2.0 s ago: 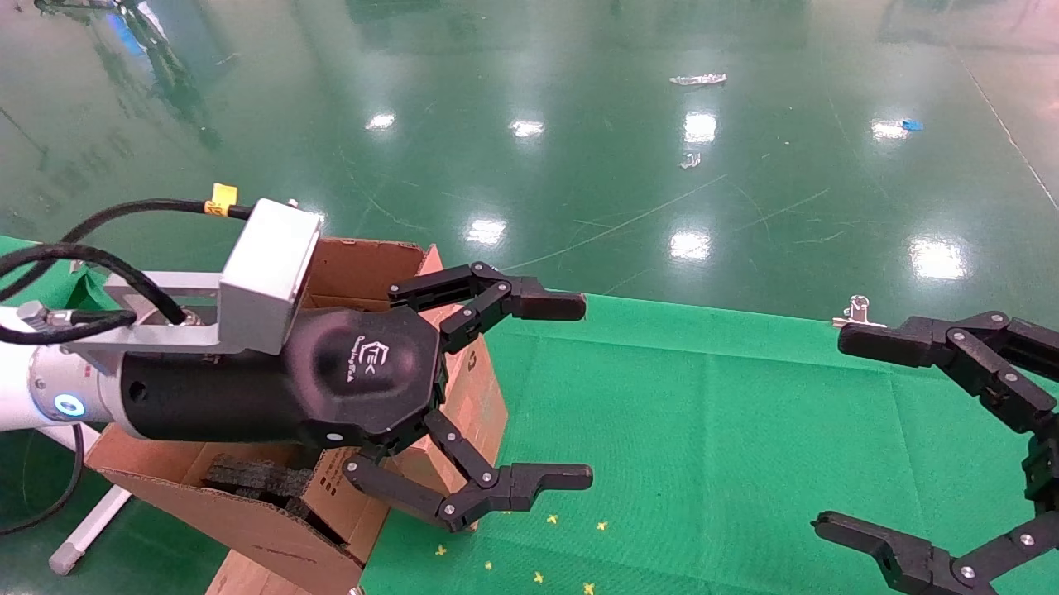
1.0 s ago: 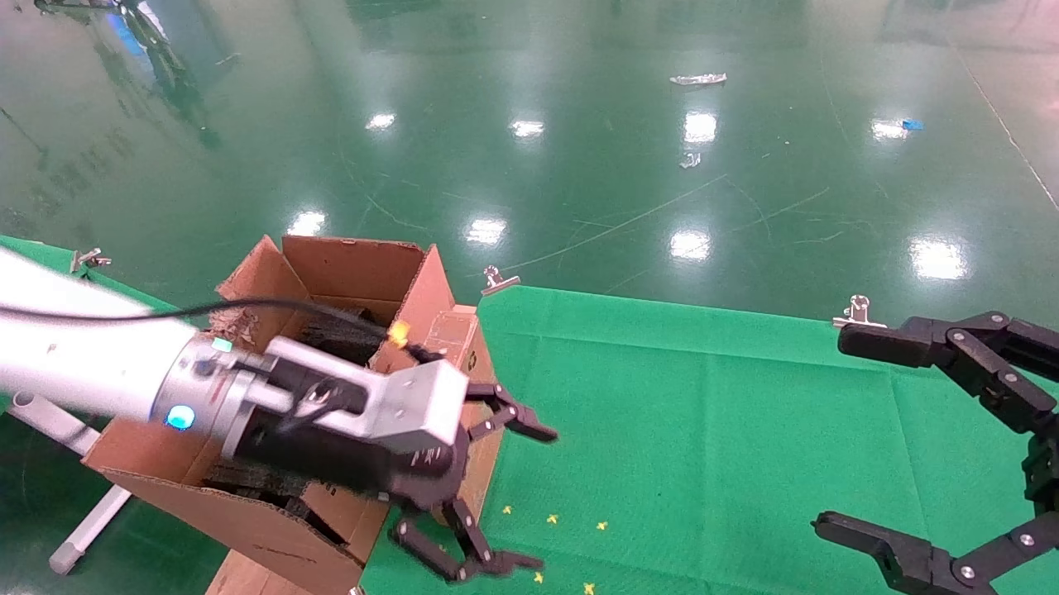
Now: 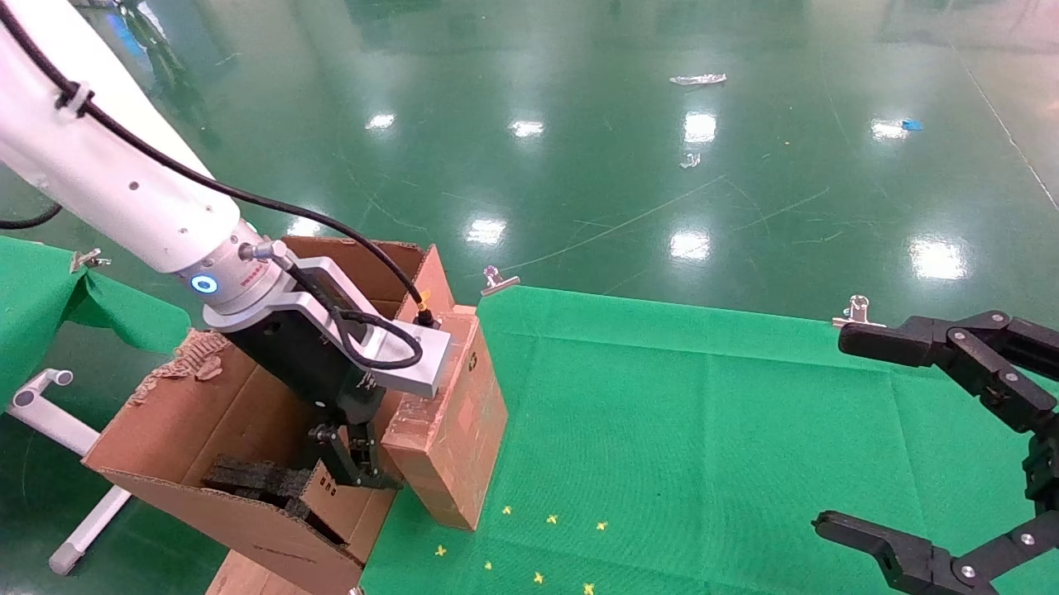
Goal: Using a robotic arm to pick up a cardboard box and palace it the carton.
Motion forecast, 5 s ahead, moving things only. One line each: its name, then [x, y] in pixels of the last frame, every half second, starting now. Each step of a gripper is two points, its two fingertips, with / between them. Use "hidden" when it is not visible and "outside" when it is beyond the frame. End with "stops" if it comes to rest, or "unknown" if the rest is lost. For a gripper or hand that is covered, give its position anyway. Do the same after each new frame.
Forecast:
small brown cardboard box: [447, 416] [447, 416] [447, 416] [447, 416] [447, 416] [448, 421] [462, 332] [315, 181] [216, 310] [213, 364] [218, 396]
left gripper: [414, 393]/[400, 484] [407, 335]/[433, 381] [397, 355]/[445, 372] [409, 397]/[467, 413] [414, 407]/[460, 421] [404, 422]/[438, 439] [392, 336]/[420, 354] [236, 196]/[268, 214] [154, 318]/[188, 327] [161, 373]/[194, 385] [175, 410]/[208, 423]
right gripper: [839, 339]/[814, 524] [839, 339]/[814, 524] [839, 339]/[814, 524] [839, 339]/[814, 524] [829, 345]/[804, 509] [808, 370]/[790, 464] [797, 396]/[789, 430] [796, 408]/[793, 418] [797, 405]/[792, 422] [800, 387]/[788, 442] [815, 358]/[793, 484]

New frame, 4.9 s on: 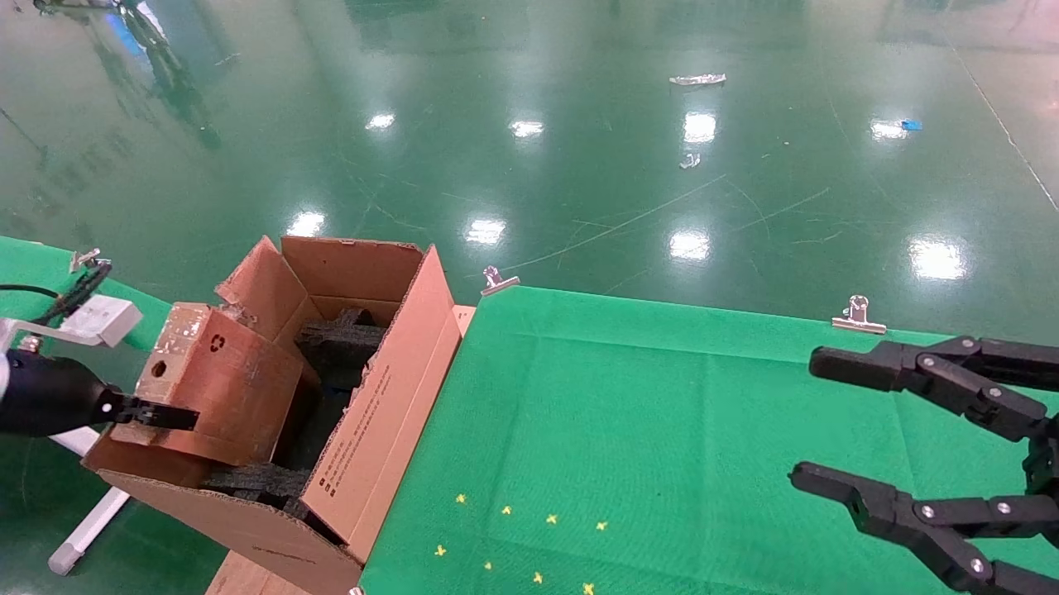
small brown cardboard box: [212, 393] [245, 408] [265, 415] [266, 413] [272, 412] [298, 445] stops
left gripper: [165, 407]/[199, 420] [212, 425]/[247, 435] [238, 431]/[275, 443] [230, 425]/[274, 438] [225, 384]/[279, 395] [235, 269]/[287, 282] [308, 241]/[358, 269] [423, 258]/[464, 301] [513, 268]/[546, 336] [567, 284]/[586, 403] [584, 309]/[590, 480]
right gripper: [811, 362]/[789, 476] [832, 342]/[807, 514] [839, 339]/[814, 524] stops

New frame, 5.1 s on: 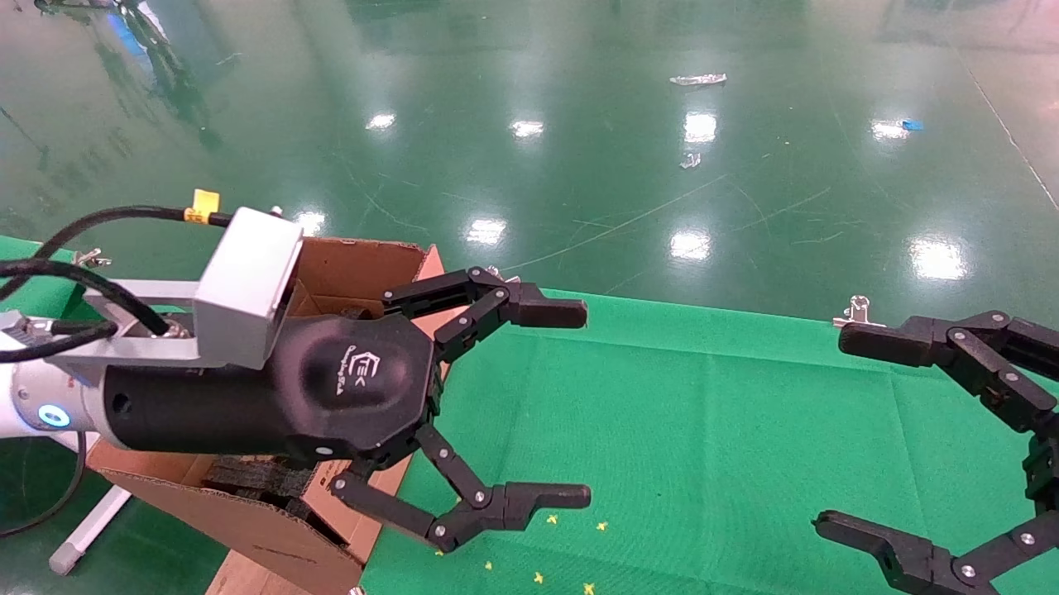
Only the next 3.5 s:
left gripper: [586, 314]/[589, 496] [585, 309]/[590, 483] [584, 307]/[591, 477] stops

